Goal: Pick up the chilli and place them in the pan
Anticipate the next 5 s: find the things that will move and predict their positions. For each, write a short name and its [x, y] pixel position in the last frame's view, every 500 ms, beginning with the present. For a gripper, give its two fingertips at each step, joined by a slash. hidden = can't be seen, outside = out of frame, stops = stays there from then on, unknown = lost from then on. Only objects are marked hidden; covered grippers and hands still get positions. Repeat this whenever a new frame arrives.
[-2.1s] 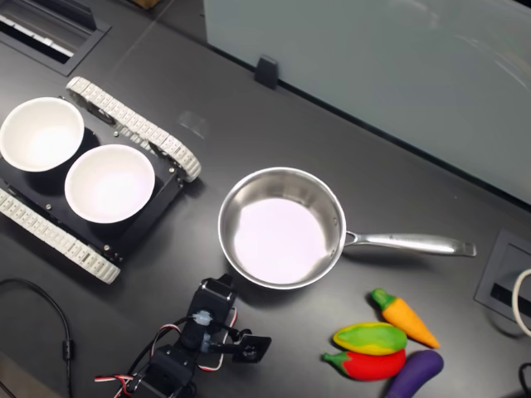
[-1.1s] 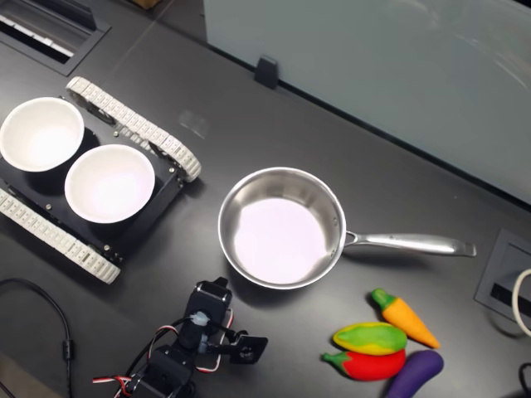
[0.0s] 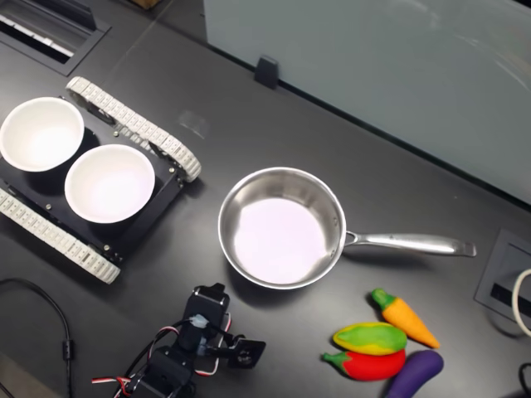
black robot gripper: [219, 284]/[218, 289] [217, 290]/[216, 294] [219, 293]/[218, 297] [223, 293]/[222, 297] [233, 291]/[232, 295] [253, 291]/[251, 295] [278, 297]/[275, 302] [304, 307]/[301, 311] [331, 318]/[328, 322] [352, 336]/[348, 340] [365, 350]/[362, 354]

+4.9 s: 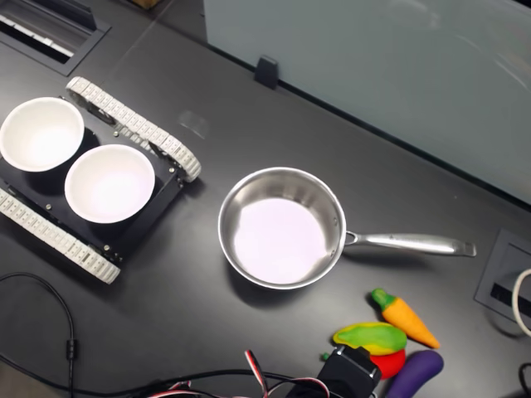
black robot gripper: [363, 349]/[360, 353] [373, 352]/[369, 357] [377, 354]/[374, 360] [388, 362]/[381, 371] [398, 359]/[382, 378] [401, 353]/[381, 382] [396, 351]/[379, 382] [390, 349]/[377, 383] [379, 353]/[374, 384] [378, 360]/[374, 386] [379, 359]/[374, 385]

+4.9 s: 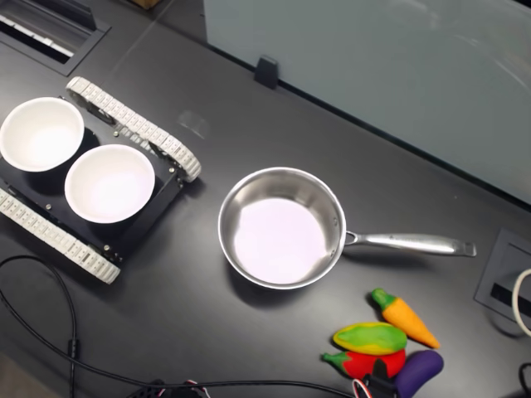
red chilli pepper: [368, 364] [368, 364] [368, 363] [368, 363] [368, 365] [368, 366] [377, 371] [401, 370] [416, 371] [425, 359] [420, 330]
black robot gripper: [379, 360]/[374, 386] [378, 357]/[374, 385] [375, 352]/[373, 382] [375, 351]/[373, 381] [373, 352]/[373, 381] [373, 357]/[371, 381] [381, 363]/[373, 383] [406, 367]/[392, 382] [420, 369]/[404, 383] [428, 358]/[412, 372] [424, 328]/[408, 343]

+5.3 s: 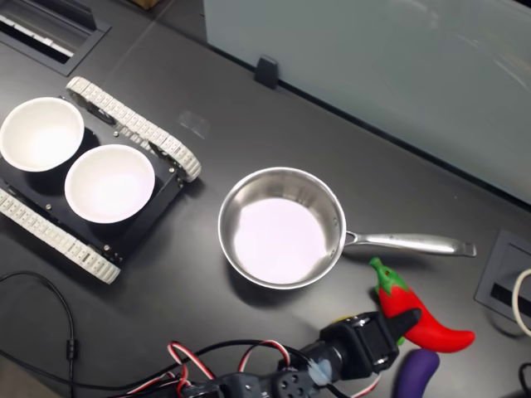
red chilli pepper: [415, 316] [379, 275] [330, 236] [297, 209] [291, 203] [284, 197] [280, 204] [282, 213] [282, 217] [280, 219] [278, 224]
black robot gripper: [418, 312]/[403, 328] [382, 271]/[370, 289] [333, 230]/[324, 249] [300, 203]/[293, 223] [292, 197]/[286, 217] [285, 192]/[279, 211] [280, 198]/[275, 217] [281, 207]/[276, 226] [281, 212]/[276, 231] [281, 212]/[274, 234] [283, 207]/[269, 239]

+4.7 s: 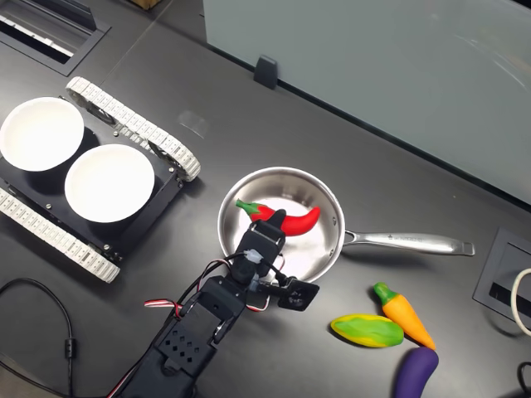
black robot gripper: [282, 211]/[273, 235] [283, 204]/[267, 242] [287, 196]/[268, 239] [283, 199]/[266, 237] [266, 213]/[256, 239] [248, 221]/[241, 242] [230, 230]/[227, 245] [219, 243]/[217, 253] [211, 259]/[209, 267] [210, 269]/[208, 276] [211, 278]/[210, 283]

